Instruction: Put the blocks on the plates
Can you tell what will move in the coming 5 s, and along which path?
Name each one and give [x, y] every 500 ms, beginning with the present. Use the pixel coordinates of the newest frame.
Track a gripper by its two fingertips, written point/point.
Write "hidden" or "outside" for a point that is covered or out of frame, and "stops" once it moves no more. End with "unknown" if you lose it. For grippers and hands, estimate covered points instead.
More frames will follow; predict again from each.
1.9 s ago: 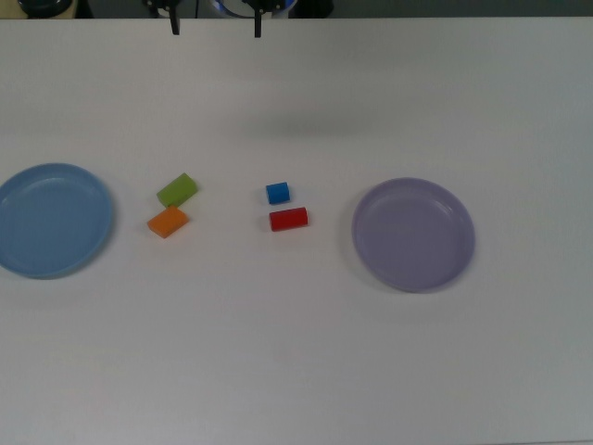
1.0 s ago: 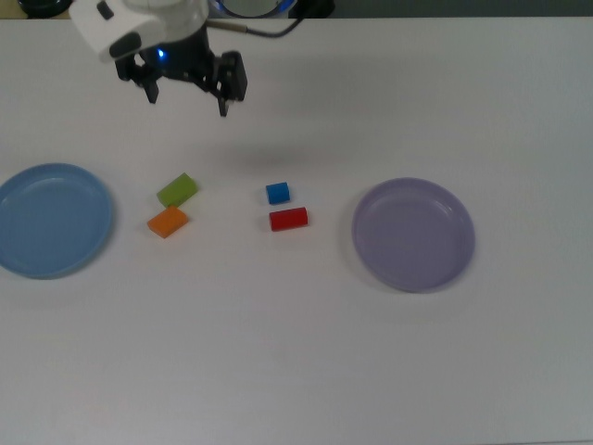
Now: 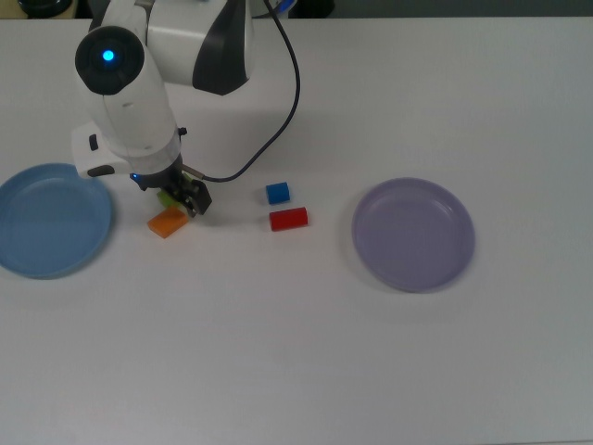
orange block: [168, 222] [168, 222] [124, 220] [83, 217] [72, 222] stops
green block: [177, 191] [177, 191] [177, 191] [177, 191] [177, 191] [177, 191] [177, 191] [183, 191] [183, 191] [131, 193] [54, 224]
gripper: [148, 188]/[193, 213] [158, 209]/[184, 223] [150, 215]/[165, 225] [80, 202]/[95, 213] [74, 205]/[93, 219] [85, 191]/[112, 210] [143, 190]/[167, 210] [168, 190]/[193, 208] [172, 194]/[187, 204] [118, 194]/[134, 204] [31, 225]/[48, 235]

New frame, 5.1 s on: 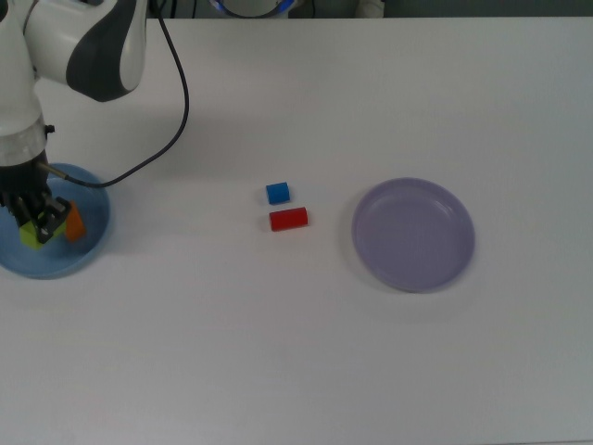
green block: [43, 229] [44, 244] [48, 248] stops
red block: [288, 219] [288, 219] [288, 219] [288, 219] [288, 219] [288, 219] [288, 219] [288, 221] [330, 216] [399, 208] [394, 218]
gripper: [27, 228]/[45, 238] [24, 229]/[52, 243] [55, 244]/[110, 265] [182, 224]/[244, 235] [245, 213]/[300, 206] [247, 216]/[295, 197] [260, 220]/[306, 199] [268, 221]/[301, 208] [308, 215]/[345, 202] [379, 205]/[413, 195] [374, 211]/[416, 200]

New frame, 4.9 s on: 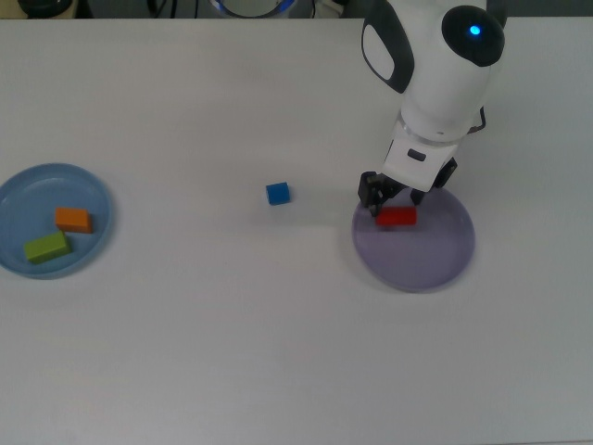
blue cube: [278, 193] [278, 193] [278, 193] [278, 193] [285, 199] [368, 225] [391, 248] [392, 259] stops
gripper: [376, 212]/[413, 201] [326, 194]/[379, 189] [256, 190]/[307, 188] [261, 195]/[294, 192] [271, 204]/[293, 202] [352, 228]/[376, 226] [379, 251]/[402, 248] [365, 241]/[416, 236] [287, 186]/[347, 190] [200, 91]/[267, 104] [161, 49]/[232, 60]

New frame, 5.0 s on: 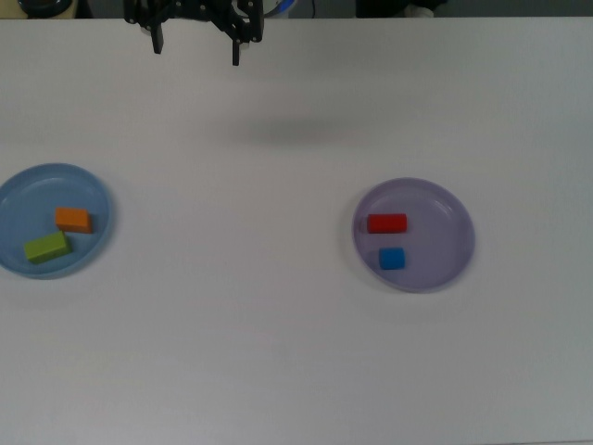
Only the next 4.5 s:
gripper: [161, 49]/[232, 60] [165, 52]/[236, 61] [165, 52]/[236, 58] [178, 45]/[250, 47] [177, 44]/[249, 44] [178, 44]/[251, 44] [212, 47]/[284, 42] stops

